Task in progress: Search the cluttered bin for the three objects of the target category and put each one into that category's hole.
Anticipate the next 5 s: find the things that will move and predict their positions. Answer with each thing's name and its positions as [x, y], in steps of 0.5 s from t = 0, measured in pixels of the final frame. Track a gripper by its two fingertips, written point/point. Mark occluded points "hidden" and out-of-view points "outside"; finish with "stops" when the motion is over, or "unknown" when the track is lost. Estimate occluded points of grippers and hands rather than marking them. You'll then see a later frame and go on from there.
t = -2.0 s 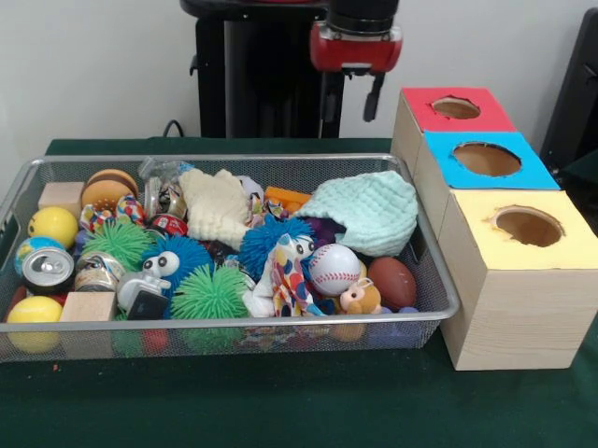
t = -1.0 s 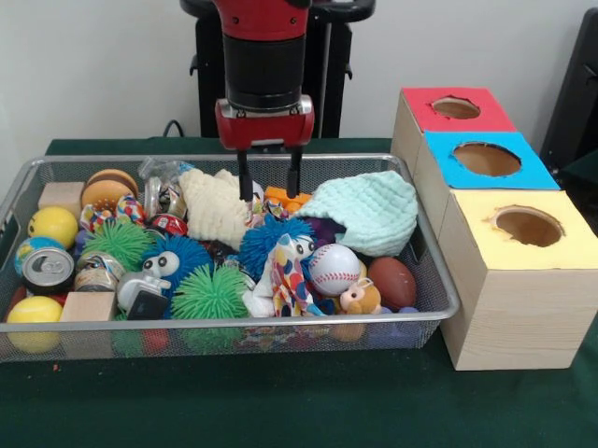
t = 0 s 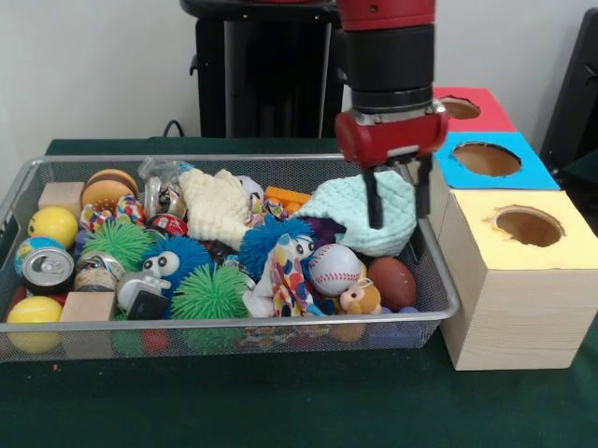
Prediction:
gripper: [409, 216]/[377, 224] [448, 266]/[418, 275] [426, 289]/[396, 296] [409, 291]/[379, 296] [377, 291]/[346, 294] [356, 294]/[326, 298] [354, 299]/[322, 303] [346, 306]/[313, 310] [329, 318]/[329, 318] [332, 316]/[332, 316] [364, 214]/[364, 214]

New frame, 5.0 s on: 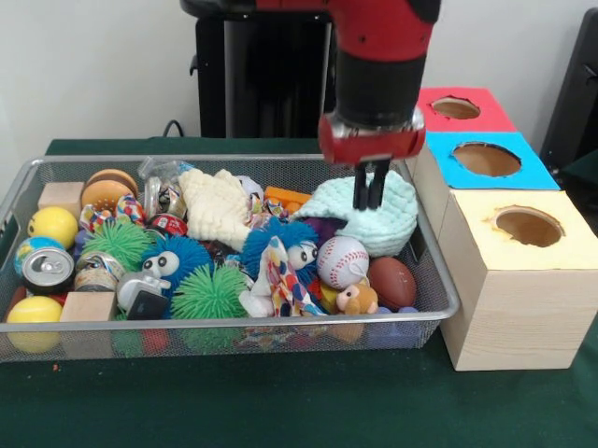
small orange plush monkey: [353, 311] [353, 311] [353, 311] [353, 311] [353, 311] [353, 311] [353, 311] [353, 311] [353, 315] [353, 315] [366, 301]
gripper: [366, 204]/[366, 204] [370, 180]/[370, 180] [388, 241]/[355, 246] [397, 256]/[365, 263] [400, 267]/[369, 274] [391, 280]/[363, 284] [375, 274]/[347, 276] [356, 290]/[327, 291] [327, 321]/[295, 324] [328, 324]/[294, 327] [347, 299]/[312, 303]

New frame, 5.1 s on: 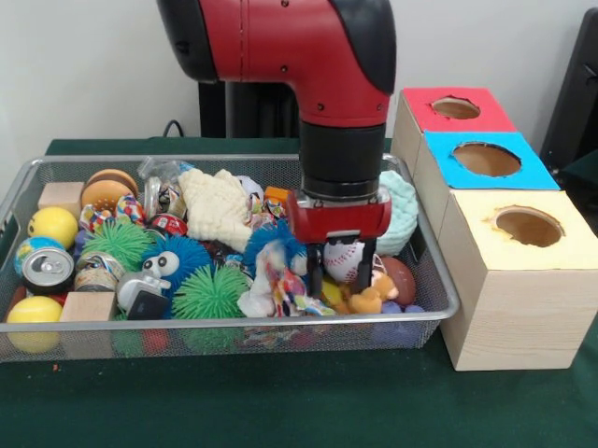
small orange plush monkey: [369, 298] [362, 301] [363, 307] [364, 307] [376, 275] [417, 203] [446, 173] [448, 155] [450, 111] [466, 60] [451, 82]
white baseball with red stitching: [347, 258] [348, 260] [344, 265] [345, 265] [344, 256] [348, 270] [349, 297] stops
gripper: [355, 293]/[320, 297] [377, 289]/[343, 294] [385, 318]/[352, 324] [377, 318]/[363, 321] [382, 294]/[368, 296] [430, 195]/[415, 198] [459, 181]/[445, 184] [453, 171]/[439, 173] [454, 114]/[441, 116] [480, 56]/[469, 58] [449, 101]/[439, 102]

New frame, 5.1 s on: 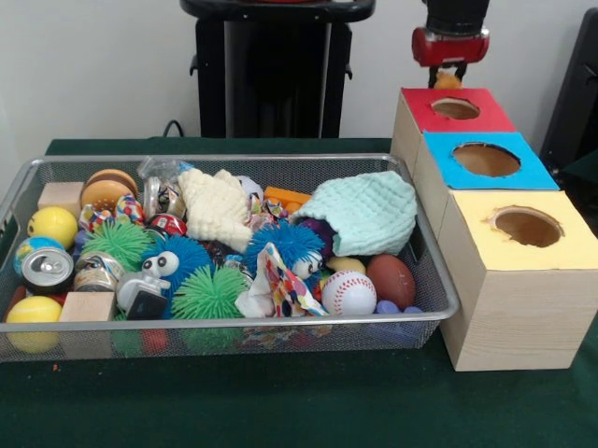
small orange plush monkey: [446, 91] hidden hidden [439, 76] [438, 72] [441, 72] [464, 79] [482, 88] [454, 120] [448, 114] [453, 105]
gripper: [446, 104]/[436, 105] [428, 118]/[420, 118] [431, 113]/[423, 114] [440, 81]/[432, 81] [440, 86]/[431, 86] [440, 80]/[431, 80] [465, 91]/[455, 91] [488, 96]/[477, 96] [456, 134]/[445, 134] [447, 129]/[437, 129] [456, 113]/[447, 113]

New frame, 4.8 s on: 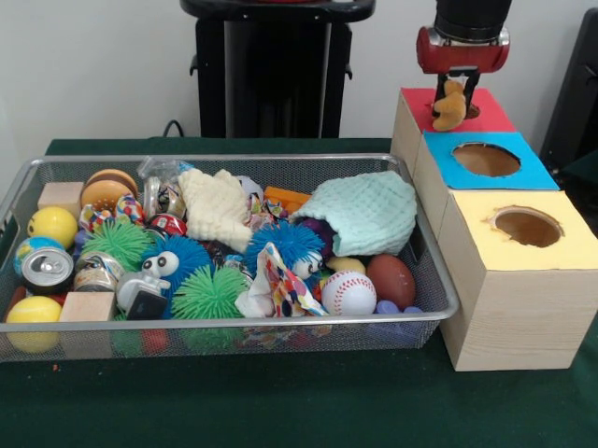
small orange plush monkey: [450, 105] [456, 105] [454, 104] [454, 102] [456, 84] [457, 77] [455, 87] [453, 107] [453, 121] [453, 125] [454, 106]
gripper: [452, 117]/[443, 117] [461, 117]/[451, 118] [462, 124]/[439, 126] [463, 122]/[440, 124] [472, 95]/[448, 98] [469, 93]/[445, 96] [468, 94]/[443, 96] [459, 142]/[436, 144] [449, 148]/[441, 149] [445, 151]/[441, 151] [450, 127]/[446, 127]

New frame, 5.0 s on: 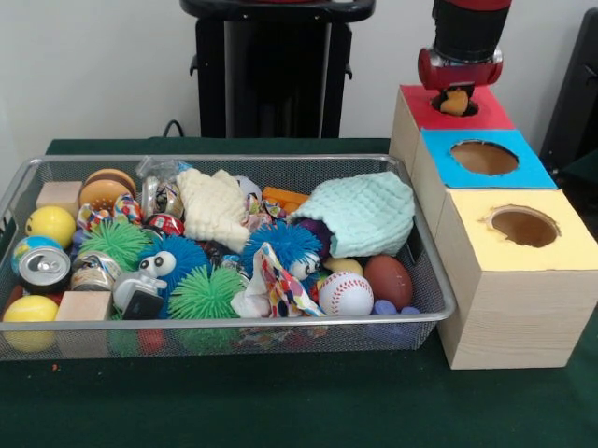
gripper: [450, 127]/[446, 127] [473, 96]/[446, 99] [477, 88]/[448, 91] [466, 90]/[437, 92] [369, 99]/[338, 99] [262, 127]/[226, 127] [233, 158]/[194, 163] [235, 194]/[194, 203] [225, 225]/[180, 237] [221, 236]/[173, 249] [219, 233]/[171, 247]

